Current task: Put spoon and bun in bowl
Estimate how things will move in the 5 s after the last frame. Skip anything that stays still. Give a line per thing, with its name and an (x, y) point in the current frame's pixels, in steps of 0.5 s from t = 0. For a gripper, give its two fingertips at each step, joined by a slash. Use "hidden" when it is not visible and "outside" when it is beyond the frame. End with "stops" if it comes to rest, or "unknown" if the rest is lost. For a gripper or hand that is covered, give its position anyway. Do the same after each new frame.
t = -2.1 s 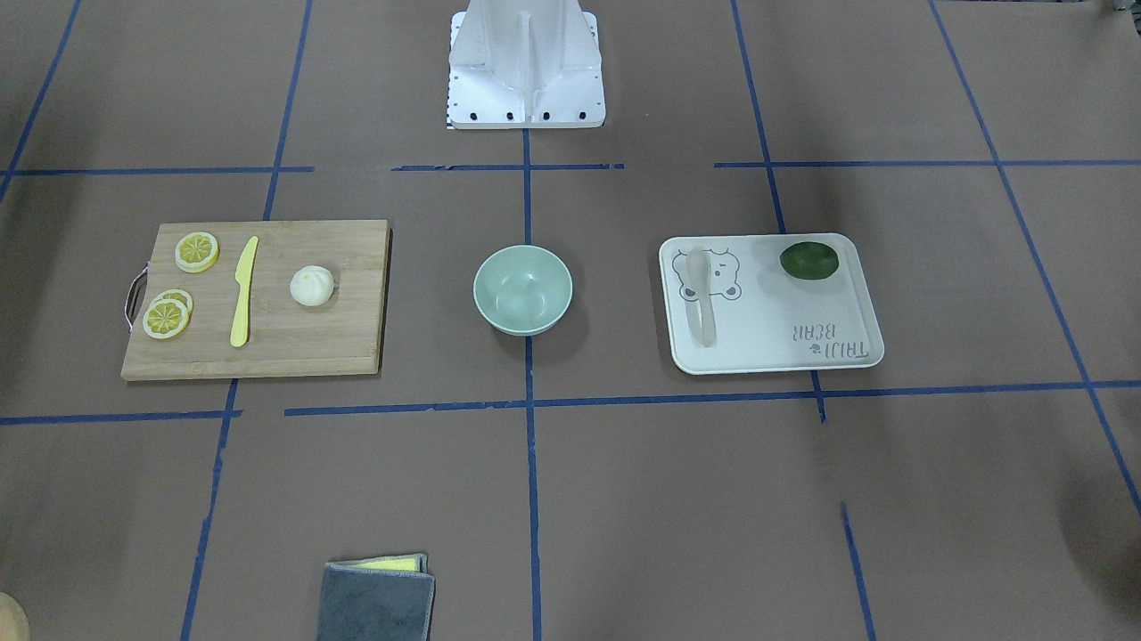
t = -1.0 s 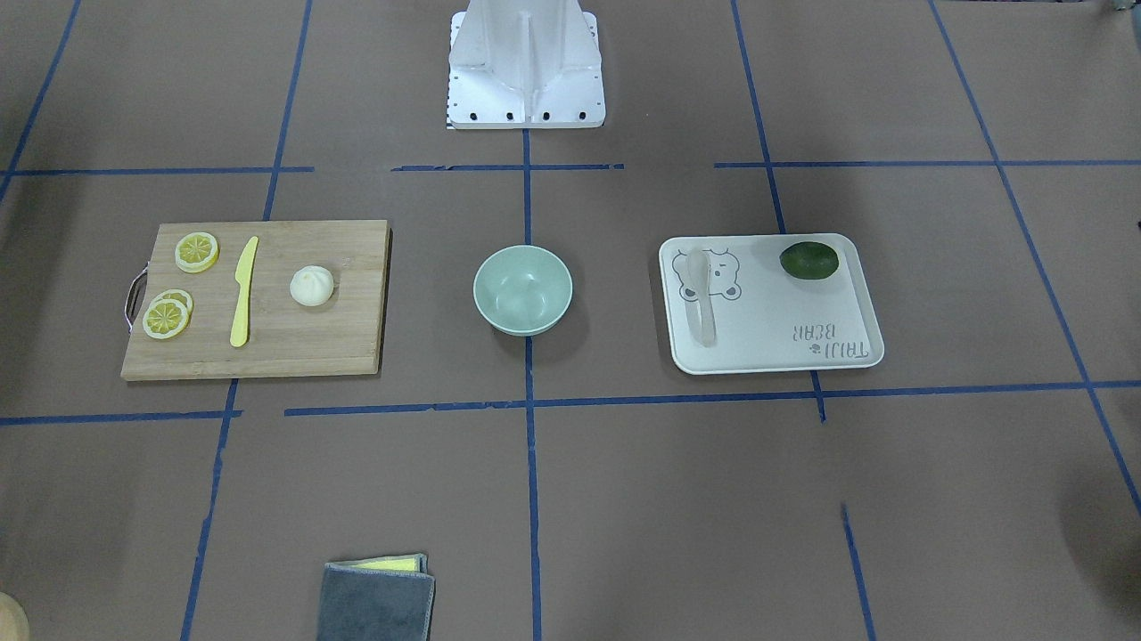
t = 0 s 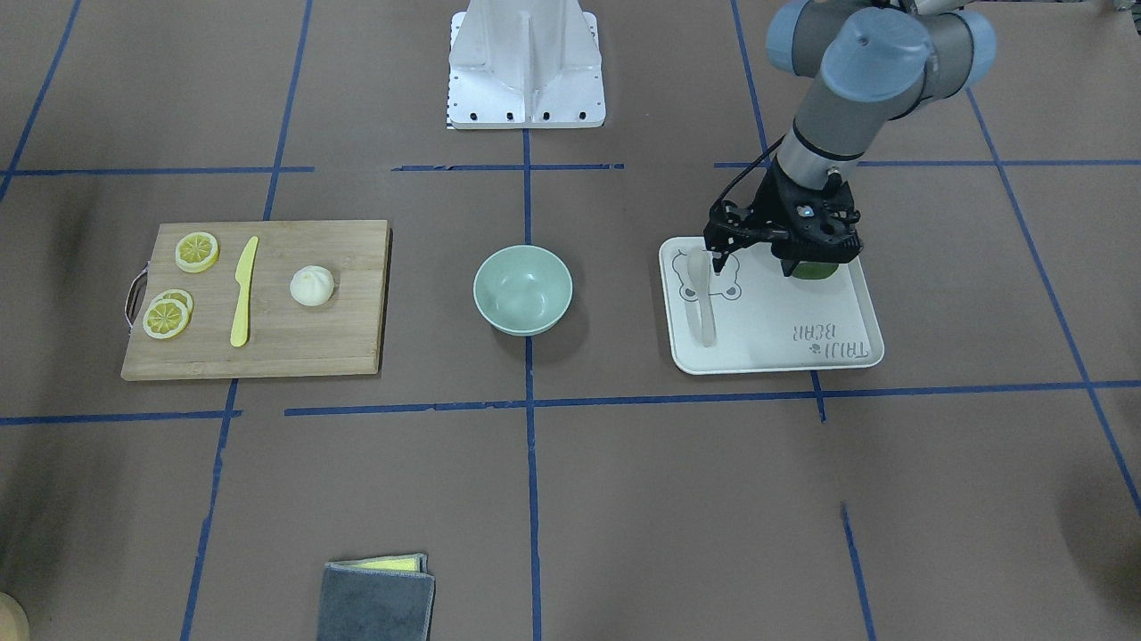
white spoon: (701, 294) (701, 294) (701, 296) (701, 299) (702, 298) (700, 298) (694, 300) (687, 302) (682, 303) stops
robot's left gripper: (784, 274)/(720, 270) (742, 294)/(685, 293) (733, 302)/(683, 301) (730, 307)/(684, 307) (724, 309)/(689, 309) (713, 312)/(703, 312) (756, 330)/(745, 331) (725, 333)/(714, 334) (677, 327)/(666, 329) stops
robot's right gripper: outside (69, 288)/(2, 294) (111, 286)/(45, 292) (117, 285)/(51, 291) (118, 285)/(52, 291) (121, 284)/(55, 291) (177, 289)/(112, 296) (296, 290)/(232, 293) (349, 276)/(287, 278) (343, 278)/(282, 277) (333, 286)/(283, 285)

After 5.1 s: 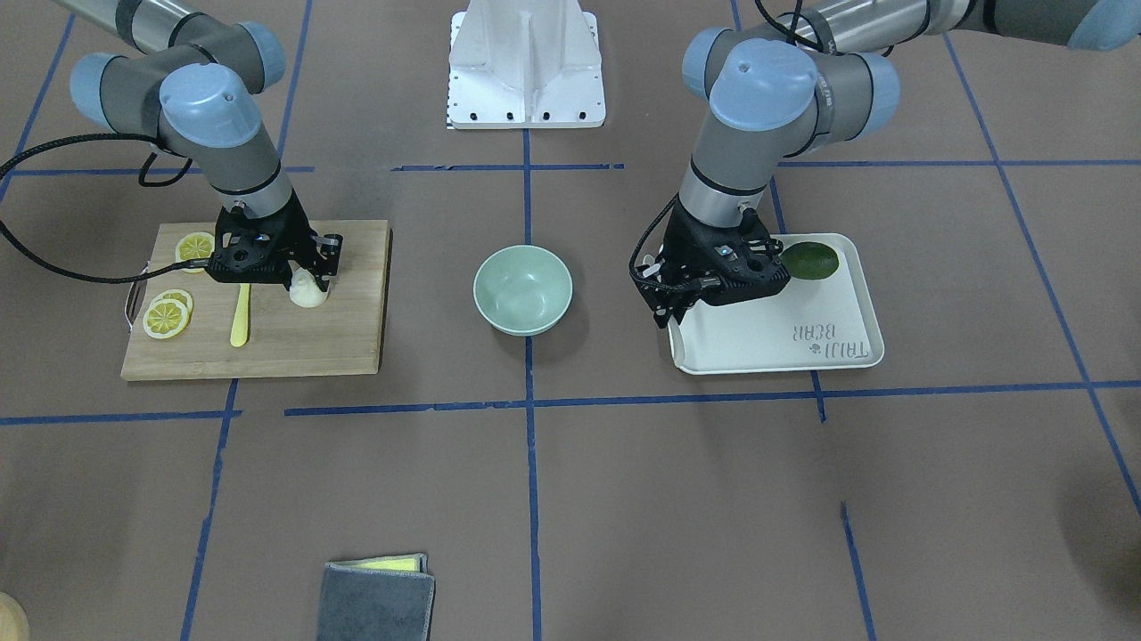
white spoon: (678, 304) (629, 308) (580, 312) (535, 315) (532, 313) stops
round white bun: (308, 287) (288, 287) (267, 287) (248, 287) (250, 287) (295, 281) (367, 270) (443, 269) (500, 276) stops
robot's left gripper: (672, 325)/(662, 327) (660, 323)/(649, 325) (578, 314)/(567, 317) (534, 314)/(523, 317) (535, 313)/(523, 316) (568, 291)/(516, 297) (676, 287)/(606, 289) (812, 303)/(733, 300) (844, 308)/(763, 303) (851, 309)/(770, 304) (856, 308)/(776, 305)
robot's right gripper: (327, 288)/(289, 288) (304, 294)/(293, 293) (272, 285)/(262, 284) (256, 282)/(248, 282) (257, 282)/(249, 281) (274, 280)/(266, 280) (363, 266)/(355, 266) (473, 262)/(466, 262) (511, 272)/(504, 272) (530, 274)/(498, 274) (551, 269)/(488, 270)

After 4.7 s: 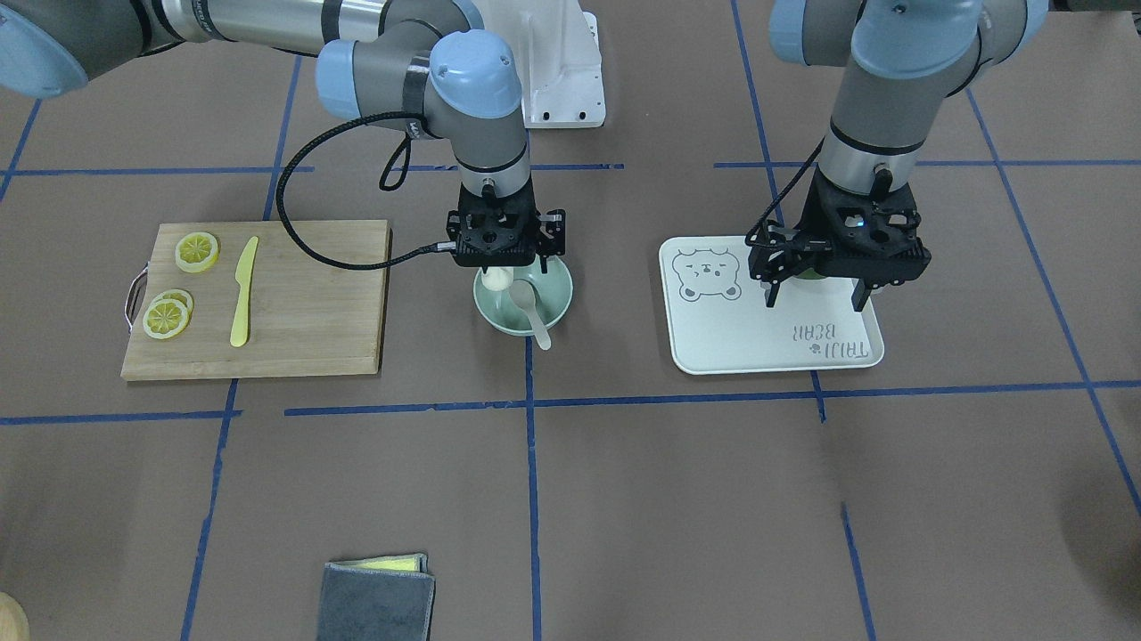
robot's left gripper: (853, 309)/(773, 305) (857, 308)/(777, 305) (866, 309)/(785, 306) (992, 308)/(904, 298) outside/(1089, 273) outside outside outside outside outside outside
robot's right gripper: (537, 273)/(492, 273) (558, 270)/(494, 271) (562, 278)/(497, 278) (435, 285)/(362, 289) (201, 300)/(118, 311) outside outside outside outside stops

